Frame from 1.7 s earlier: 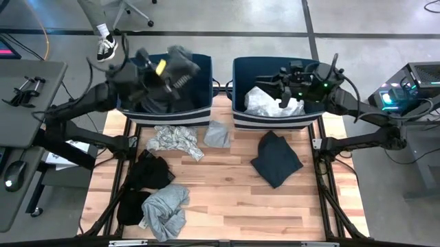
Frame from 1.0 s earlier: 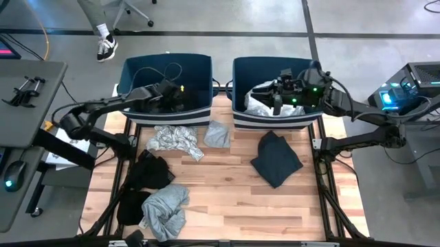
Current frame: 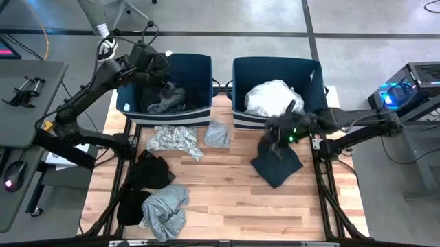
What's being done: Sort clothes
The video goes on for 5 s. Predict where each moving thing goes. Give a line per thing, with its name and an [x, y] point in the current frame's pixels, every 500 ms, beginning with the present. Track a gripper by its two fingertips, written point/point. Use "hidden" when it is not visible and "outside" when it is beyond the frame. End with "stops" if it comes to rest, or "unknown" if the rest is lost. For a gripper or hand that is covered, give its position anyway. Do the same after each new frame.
navy blue garment: [276, 160] [269, 161] [261, 162] [251, 161] [232, 148] [222, 141] [224, 143] [208, 101] [186, 87] [179, 97] [180, 99]
robot's left gripper: [172, 78]/[179, 86] [186, 88]/[191, 98] [189, 94]/[193, 105] [200, 98]/[201, 111] [226, 111]/[222, 125] [219, 132]/[215, 141] [219, 140]/[218, 141] [206, 109]/[206, 109] [178, 76]/[178, 76] [182, 103]/[184, 105] [176, 93]/[183, 100]
robot's right gripper: [258, 150]/[260, 144] [270, 169]/[279, 162] [266, 170]/[274, 166] [248, 162]/[249, 161] [222, 135]/[222, 134] [226, 138]/[226, 137] [226, 134]/[226, 133] [232, 117]/[234, 110] [242, 98]/[247, 89] [240, 106]/[245, 97] [235, 130]/[237, 120]

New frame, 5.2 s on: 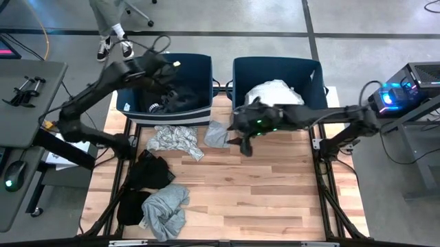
small light gray garment: [217, 135] [217, 138] [216, 141] [215, 144] [232, 110] [267, 88] [259, 97] [254, 102] [257, 100] stops
robot's left gripper: [174, 91]/[180, 98] [170, 94]/[174, 104] [174, 107]/[177, 117] [180, 101]/[183, 111] [181, 99]/[184, 110] [181, 98]/[185, 108] [180, 94]/[185, 103] [180, 95]/[185, 104] [180, 96]/[184, 106] [184, 116]/[186, 127] [171, 153]/[181, 157]
robot's right gripper: [227, 140]/[228, 130] [213, 145]/[215, 136] [215, 144]/[217, 137] [215, 150]/[215, 150] [230, 121]/[230, 121] [280, 75]/[280, 75] [269, 96]/[269, 96] [263, 103]/[268, 100] [267, 83]/[276, 80] [250, 111]/[257, 104] [246, 124]/[250, 114]

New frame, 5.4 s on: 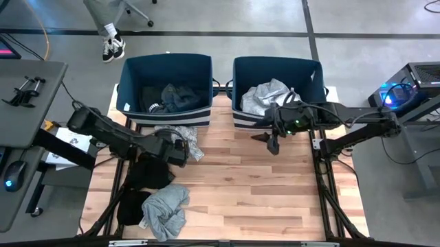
white patterned garment: [176, 141] [190, 143] [219, 158] [221, 161] [232, 140] [265, 86] [279, 75] [280, 100] stops
robot's left gripper: [168, 144]/[178, 143] [189, 145]/[192, 146] [217, 159]/[217, 159] [223, 159]/[223, 159] [218, 148]/[218, 151] [206, 148]/[207, 152] [206, 153]/[207, 156] [204, 158]/[205, 162] [204, 158]/[205, 162] [202, 166]/[203, 169] [186, 168]/[188, 171]
robot's right gripper: [251, 137]/[253, 127] [250, 144]/[252, 134] [236, 165]/[238, 154] [219, 172]/[219, 157] [225, 152]/[225, 150] [280, 57]/[281, 55] [271, 91]/[272, 90] [277, 110]/[282, 108] [285, 84]/[294, 80] [272, 105]/[276, 104] [266, 88]/[273, 85]

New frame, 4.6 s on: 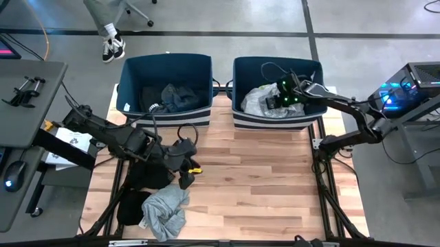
large blue-gray garment: [165, 211] [165, 211] [165, 212] [165, 213] [210, 180] [214, 167] [214, 155] [243, 113] [268, 87] [274, 99] [276, 100]
robot's left gripper: [200, 167]/[202, 170] [182, 171]/[184, 174] [168, 197]/[174, 201] [164, 198]/[168, 200] [203, 171]/[203, 171] [219, 141]/[219, 141] [226, 141]/[226, 141] [200, 123]/[200, 128] [199, 132]/[199, 137] [198, 135]/[199, 140] [194, 139]/[195, 143]
robot's right gripper: [272, 106]/[276, 105] [265, 83]/[272, 79] [270, 95]/[272, 85] [266, 113]/[267, 102] [247, 142]/[245, 132] [224, 151]/[222, 141] [215, 150]/[215, 149] [249, 86]/[250, 86] [273, 79]/[274, 79] [278, 106]/[284, 104] [284, 91]/[294, 87]

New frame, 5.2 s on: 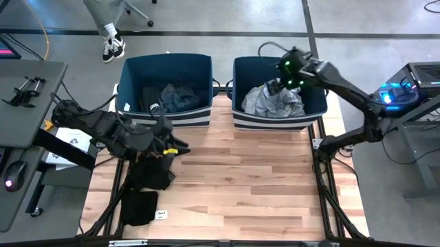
crumpled black garment: [150, 172] [150, 172] [150, 172] [151, 174] [190, 180] [206, 136] [164, 94] [161, 94] [164, 99] [167, 99] [168, 99]
robot's left gripper: [189, 145]/[190, 149] [165, 152]/[167, 155] [145, 163]/[151, 166] [161, 177]/[167, 180] [186, 180]/[186, 180] [186, 112]/[186, 112] [148, 55]/[148, 55] [168, 81]/[168, 81] [178, 95]/[178, 96] [174, 87]/[179, 89] [161, 147]/[165, 150]
robot's right gripper: [271, 85]/[280, 82] [265, 102]/[273, 99] [263, 75]/[270, 69] [252, 92]/[257, 83] [243, 107]/[247, 97] [242, 109]/[245, 99] [242, 118]/[244, 107] [243, 122]/[245, 111] [244, 131]/[246, 120] [245, 126]/[248, 114] [244, 113]/[248, 100]

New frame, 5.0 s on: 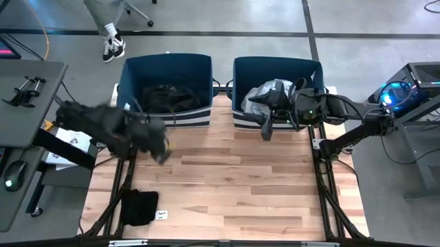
black garment with white tag: [140, 207] [138, 208] [137, 209] [144, 184] [162, 122] [176, 75] [171, 91] [168, 100] stops
robot's left gripper: [161, 147]/[165, 150] [137, 196]/[142, 200] [140, 199]/[146, 206] [157, 195]/[158, 196] [200, 127]/[200, 127] [168, 63]/[168, 63] [170, 99]/[170, 99] [168, 94]/[173, 97] [157, 81]/[161, 86] [144, 85]/[147, 88] [152, 82]/[155, 85]
robot's right gripper: [244, 113]/[248, 100] [244, 109]/[248, 96] [243, 109]/[248, 97] [243, 112]/[247, 100] [242, 110]/[247, 101] [247, 109]/[251, 99] [246, 111]/[250, 101] [246, 117]/[250, 108] [273, 129]/[274, 117] [297, 128]/[296, 121] [308, 129]/[306, 127]

